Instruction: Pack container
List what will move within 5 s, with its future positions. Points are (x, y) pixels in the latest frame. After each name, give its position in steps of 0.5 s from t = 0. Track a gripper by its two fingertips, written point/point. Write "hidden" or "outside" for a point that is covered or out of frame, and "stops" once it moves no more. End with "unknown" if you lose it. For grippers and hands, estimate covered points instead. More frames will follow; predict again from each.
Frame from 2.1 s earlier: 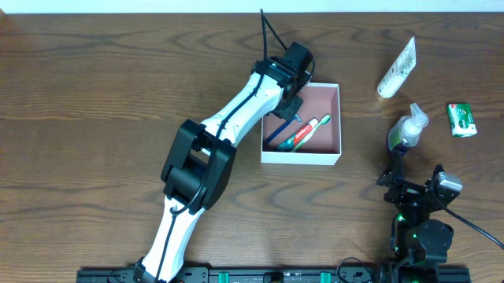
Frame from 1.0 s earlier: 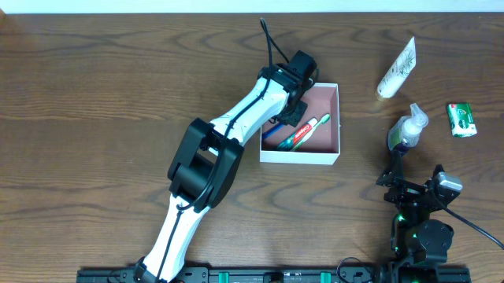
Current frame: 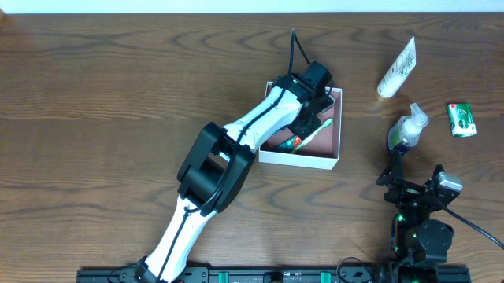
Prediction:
blue razor: hidden (281, 127) (282, 124) (282, 120) stops
robot's left gripper: (302, 127)/(303, 128) (296, 106)/(301, 112) (280, 94)/(285, 99) (282, 89)/(289, 96) (259, 40)/(275, 48) (191, 39)/(209, 44) (161, 48)/(179, 51) (161, 52)/(179, 55) (160, 51)/(179, 54) (156, 52)/(175, 54) (165, 53)/(183, 55)

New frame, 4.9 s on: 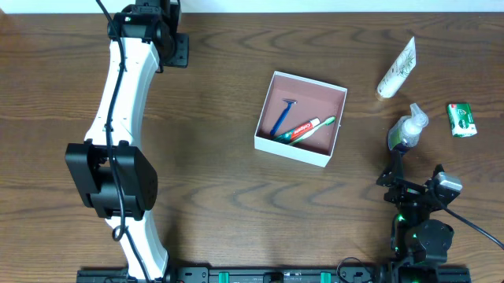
robot's left gripper: (161, 52)/(180, 55) (196, 55)/(214, 59) (251, 64)/(263, 70) (267, 70)/(274, 74) (285, 78)/(285, 79) (287, 100)/(287, 101) (282, 112)/(283, 113) (280, 111)/(280, 112) (282, 108)/(283, 108) (294, 117)/(294, 118) (287, 109)/(288, 110)

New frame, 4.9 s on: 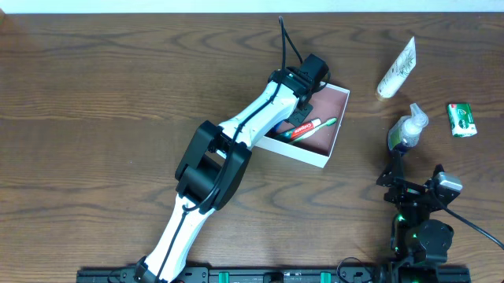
robot's left gripper: (288, 110)/(288, 110) (286, 106)/(286, 107) (284, 109)/(285, 109) (287, 111)/(287, 112) (289, 114)/(290, 114) (285, 103)/(286, 103) (280, 101)/(280, 102) (281, 107)/(281, 108) (285, 109)/(285, 110) (299, 106)/(300, 106) (284, 66)/(286, 68)

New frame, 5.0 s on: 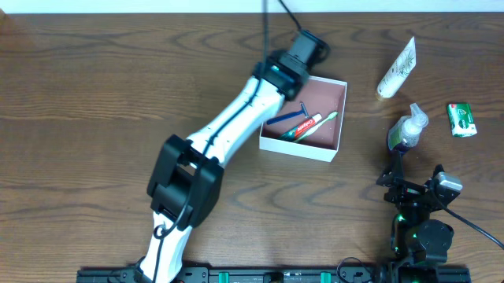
green and white toothbrush: (317, 127) (317, 127) (317, 127) (317, 127) (317, 127) (316, 126) (314, 121) stops
robot's left gripper: (284, 66)/(286, 68) (194, 32)/(215, 34) (230, 51)/(247, 56) (253, 76)/(269, 84) (261, 94)/(277, 101) (263, 100)/(271, 104) (265, 102)/(265, 102) (264, 103)/(264, 103) (265, 106)/(266, 106) (261, 102)/(274, 102) (182, 28)/(225, 23)

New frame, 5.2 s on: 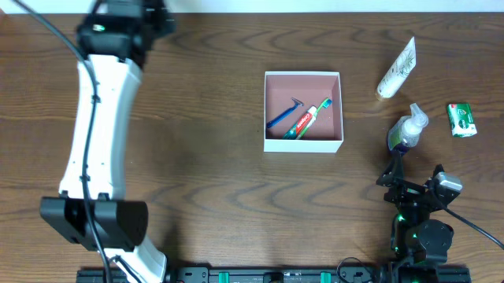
robot's left gripper: (110, 28)/(155, 13) (45, 46)/(86, 23) stops
robot's right gripper: (397, 152)/(436, 165) (397, 152)/(436, 165) (416, 143)/(457, 156) (448, 132)/(502, 143) (403, 37)/(454, 37) (417, 33)/(467, 37) (485, 72)/outside (473, 83)/outside (450, 108)/(488, 110) (451, 118)/(489, 120) (447, 117)/(483, 120)

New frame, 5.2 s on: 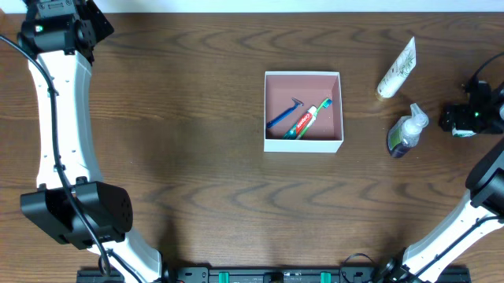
green soap packet: (461, 119) (468, 111) (469, 64) (432, 22) (374, 43) (316, 63) (292, 77) (292, 85) (290, 90) (283, 93) (279, 96)
robot's right gripper: (441, 123)/(475, 125) (453, 121)/(466, 122) (490, 60)/outside (377, 4)/(391, 0) (300, 33)/(310, 22) (293, 70)/(300, 60) (294, 84)/(299, 74) (294, 92)/(297, 81) (290, 97)/(292, 86) (280, 100)/(282, 89) (280, 109)/(282, 97)

